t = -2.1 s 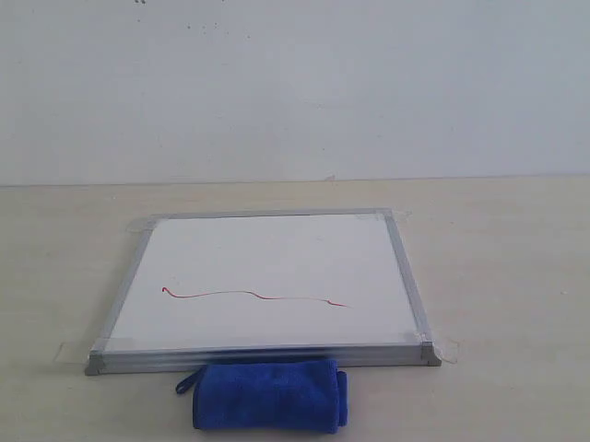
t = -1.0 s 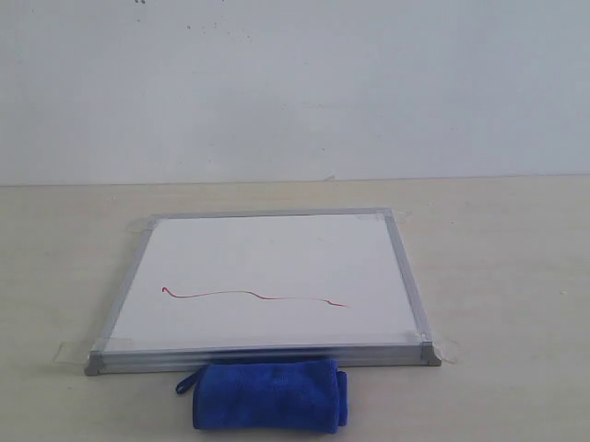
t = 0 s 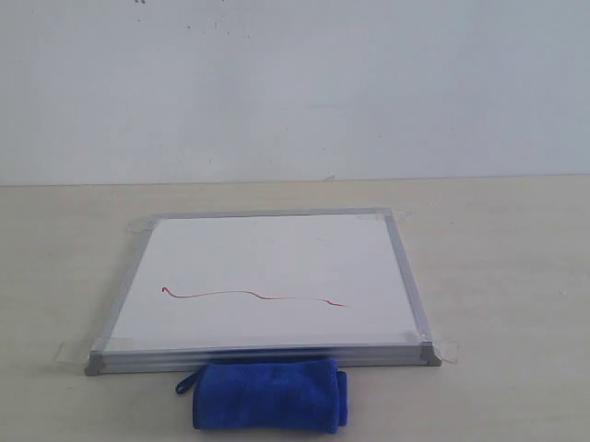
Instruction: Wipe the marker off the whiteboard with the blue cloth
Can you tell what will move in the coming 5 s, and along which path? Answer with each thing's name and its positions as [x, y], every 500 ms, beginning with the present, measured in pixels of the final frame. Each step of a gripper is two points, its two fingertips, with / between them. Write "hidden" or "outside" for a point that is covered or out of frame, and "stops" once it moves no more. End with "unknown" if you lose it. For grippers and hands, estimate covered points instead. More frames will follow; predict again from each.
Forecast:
robot's right gripper: outside outside [554, 268]/[554, 268] [396, 342]/[396, 342] [298, 366]/[317, 326] [277, 367]/[292, 324] [275, 390]/[283, 343] [270, 422]/[275, 346] [273, 440]/[276, 368] outside/[278, 375] [274, 420]/[275, 396]

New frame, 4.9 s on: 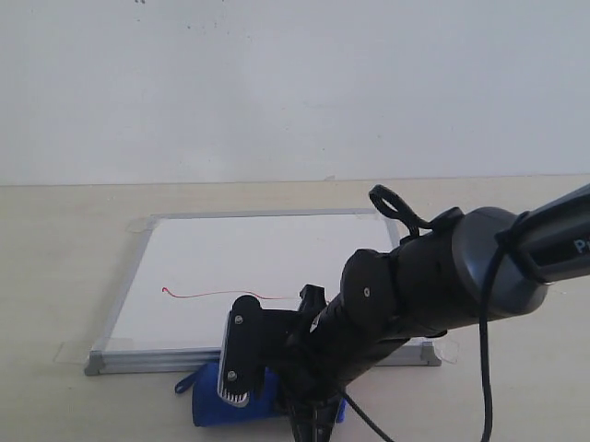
blue cloth: [267, 393] [265, 391] [341, 268] [398, 180] [377, 230] [356, 269] [314, 295] [362, 270] [310, 294] [305, 291] [301, 287]
robot's right gripper: [274, 420]/[276, 396] [270, 416]/[273, 391] [296, 254]/[310, 238] [387, 184]/[404, 177] [365, 247]/[379, 239] [356, 282]/[369, 273] [310, 308]/[321, 297] [361, 283]/[372, 274] [309, 310]/[320, 298] [281, 321]/[292, 308] [347, 284]/[360, 276]

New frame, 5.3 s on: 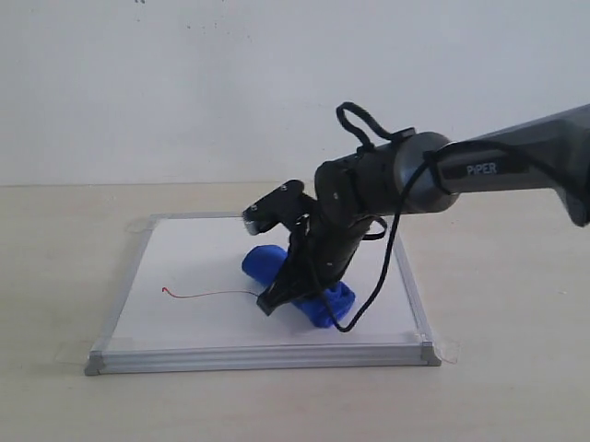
blue cloth: [298, 285] [291, 289] [284, 293] [273, 291] [262, 288] [268, 283] [287, 265] [234, 274] [295, 261] [211, 293] [227, 289]
robot's right gripper: [293, 302]/[305, 292] [340, 281]/[352, 272] [279, 312]/[290, 300] [323, 279]/[335, 271] [246, 306]/[258, 295] [287, 283]/[300, 274] [263, 284]/[275, 275] [231, 286]/[245, 277] [286, 274]/[299, 266] [207, 305]/[221, 295] [299, 274]/[312, 266]

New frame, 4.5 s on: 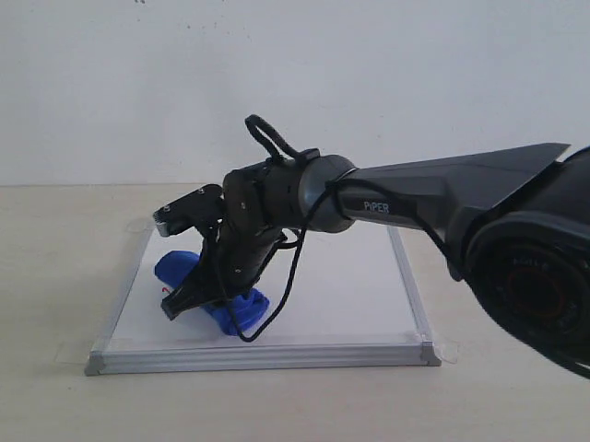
blue cloth: [211, 293] [227, 289] [255, 279] [243, 269] [229, 268] [257, 271] [235, 281] [227, 280] [250, 273] [249, 267] [194, 274]
robot's right gripper: [207, 305]/[221, 295] [299, 274]/[312, 266] [277, 280]/[289, 271] [193, 290]/[207, 282] [267, 267]/[279, 259] [204, 303]/[217, 293] [228, 303]/[240, 292] [276, 284]/[287, 273] [198, 305]/[209, 294] [155, 302]/[169, 293] [196, 280]/[210, 273]

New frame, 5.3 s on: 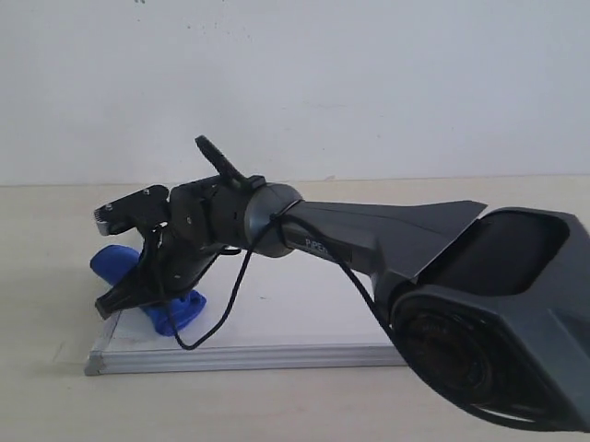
blue cloth: [147, 290] [180, 265] [149, 274] [176, 263] [200, 260] [225, 257] [249, 266] [272, 268] [276, 263] [269, 256] [261, 248]
robot's right gripper: [138, 302]/[153, 293] [169, 279]/[183, 272] [163, 276]/[177, 270] [136, 292]/[151, 284] [192, 276]/[204, 267] [193, 277]/[205, 268] [262, 272]/[273, 264] [279, 282]/[290, 272] [216, 313]/[227, 301] [293, 290]/[304, 280] [209, 312]/[222, 302]

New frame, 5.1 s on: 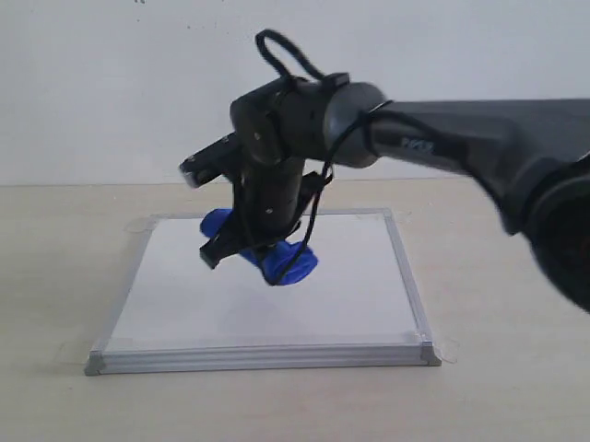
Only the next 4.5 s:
blue cloth: [259, 247] [445, 243] [459, 256] [449, 274] stops
robot's right gripper: [241, 271]/[253, 261] [434, 253]/[449, 248] [446, 263]/[462, 261] [436, 282]/[452, 281] [422, 283]/[457, 281] [416, 281]/[457, 275] [435, 255]/[438, 254] [438, 255]/[438, 255] [491, 265]/[491, 265] outside

